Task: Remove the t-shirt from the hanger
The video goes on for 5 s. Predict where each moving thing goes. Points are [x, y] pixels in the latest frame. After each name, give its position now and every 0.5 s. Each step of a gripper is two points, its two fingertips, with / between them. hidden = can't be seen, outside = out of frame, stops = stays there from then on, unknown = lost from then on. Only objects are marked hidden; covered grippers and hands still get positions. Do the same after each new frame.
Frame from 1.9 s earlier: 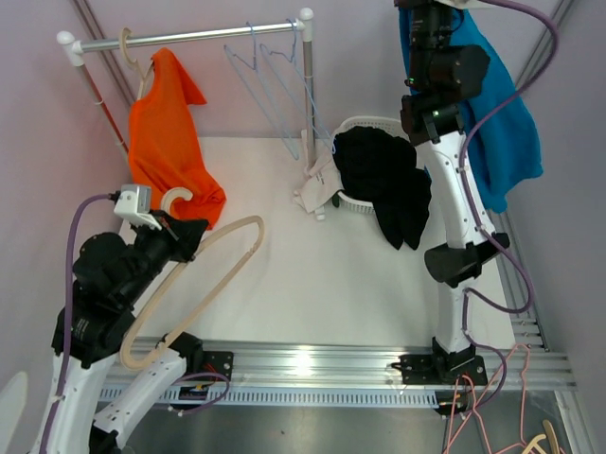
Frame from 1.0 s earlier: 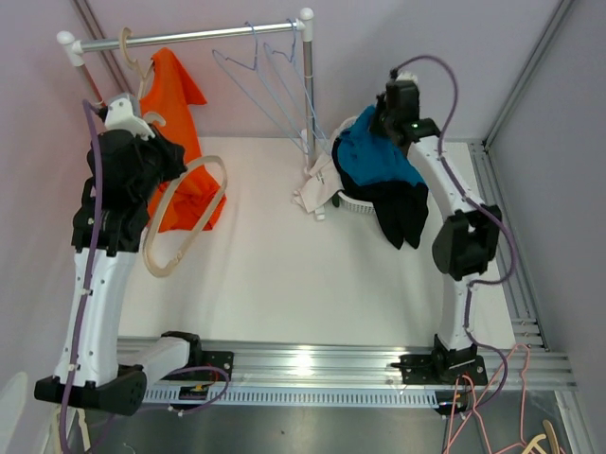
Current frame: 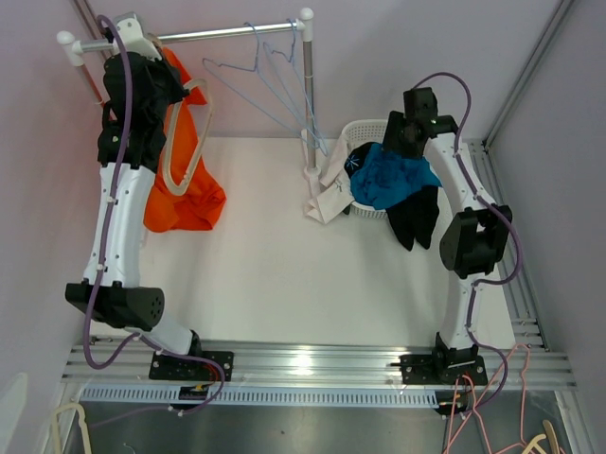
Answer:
beige plastic hanger: [181, 123] [187, 100] [223, 93] [228, 92] [233, 94] stops
robot's left gripper: [176, 71]/[176, 71] [174, 43]/[174, 43] [224, 47]/[224, 47] [231, 50]/[231, 50] [237, 55]/[238, 55] [217, 42]/[229, 42] [132, 52]/[175, 44] [120, 84]/[158, 71] [135, 81]/[162, 72] [135, 61]/[151, 56] [142, 64]/[147, 62]
robot's right gripper: [384, 152]/[403, 156] [397, 132]/[432, 141] [404, 137]/[439, 146] [405, 136]/[440, 144] [405, 137]/[440, 145] [406, 139]/[441, 147] [402, 135]/[437, 142] [396, 128]/[429, 135] [394, 125]/[428, 132] stops

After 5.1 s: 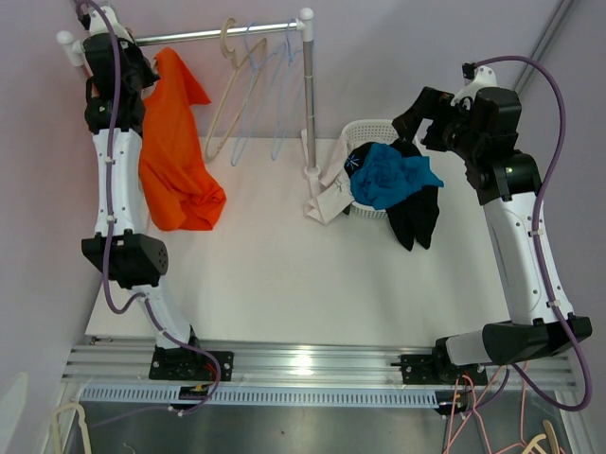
orange t-shirt: [177, 151] [177, 151] [183, 151] [183, 141] [191, 180] [195, 228] [200, 234] [209, 249] [223, 269] [264, 242] [328, 243]
beige plastic hanger: [151, 102] [152, 102] [156, 100] [155, 93] [169, 148] [170, 204] [182, 207] [197, 187] [189, 187] [163, 266] [198, 302]
robot's left gripper: [142, 64]/[147, 63] [143, 67]/[147, 66] [149, 68]/[149, 68] [142, 52]/[142, 52] [156, 98]/[156, 98] [158, 146]/[158, 146] [170, 155]/[170, 155] [190, 148]/[190, 148] [190, 151]/[190, 151] [176, 206]/[176, 206] [225, 252]/[225, 252]
robot's right gripper: [395, 121]/[429, 127] [395, 119]/[429, 125] [393, 124]/[426, 130] [392, 127]/[424, 132] [320, 192]/[340, 166] [238, 294]/[246, 252] [188, 299]/[204, 261] [207, 312]/[207, 312] [240, 333]/[240, 333] [354, 210]/[354, 210] [385, 192]/[385, 192]

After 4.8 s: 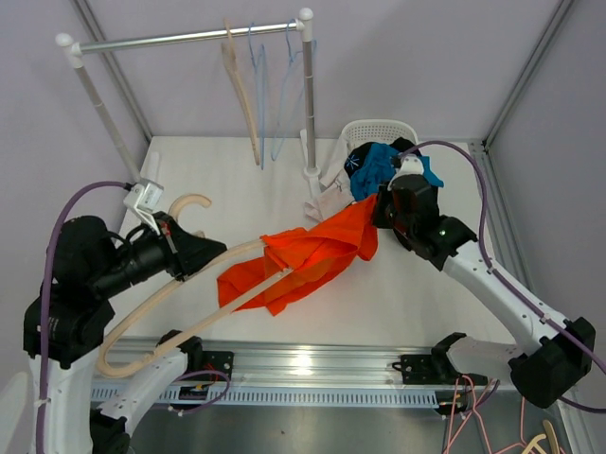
orange t-shirt: [303, 257] [378, 216] [397, 166] [384, 124] [371, 169] [366, 177] stops
beige plastic hanger: [194, 293] [204, 320] [200, 304] [203, 272] [199, 251] [192, 214] [164, 183] [170, 146] [186, 106] [197, 86] [201, 94]
robot's left gripper: [224, 244]/[224, 244] [227, 287]/[227, 287] [223, 263]/[223, 263] [225, 230]/[225, 230] [210, 208]/[210, 208] [194, 172]/[194, 172] [151, 140]/[151, 140] [162, 110]/[162, 110] [182, 64]/[182, 64] [196, 48]/[196, 48] [199, 56]/[199, 56]
robot's right gripper: [371, 207]/[371, 207] [440, 140]/[440, 140] [433, 47]/[433, 47] outside [384, 108]/[384, 108] [373, 187]/[373, 187] [385, 155]/[413, 163] [396, 132]/[429, 142] [398, 118]/[432, 128] [396, 123]/[430, 132] [394, 125]/[427, 135]

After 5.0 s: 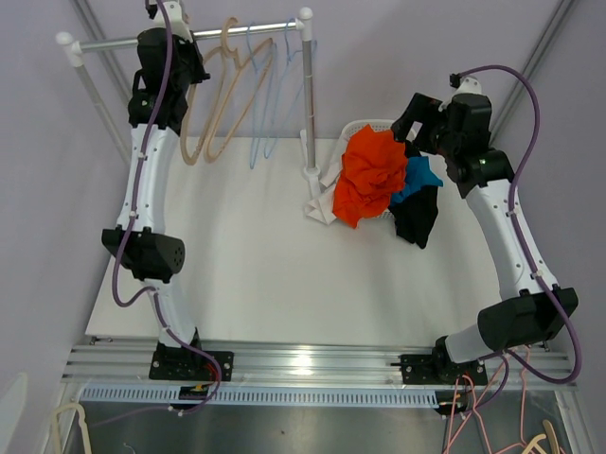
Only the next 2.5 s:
robot's left gripper: [200, 58]/[200, 58] [204, 64]/[204, 63] [179, 55]/[205, 51] [152, 88]/[190, 74] [174, 196]/[207, 189] unknown
robot's right gripper: [394, 126]/[426, 135] [396, 127]/[429, 137] [397, 128]/[429, 137] [398, 137]/[428, 147] [397, 173]/[426, 180] unknown

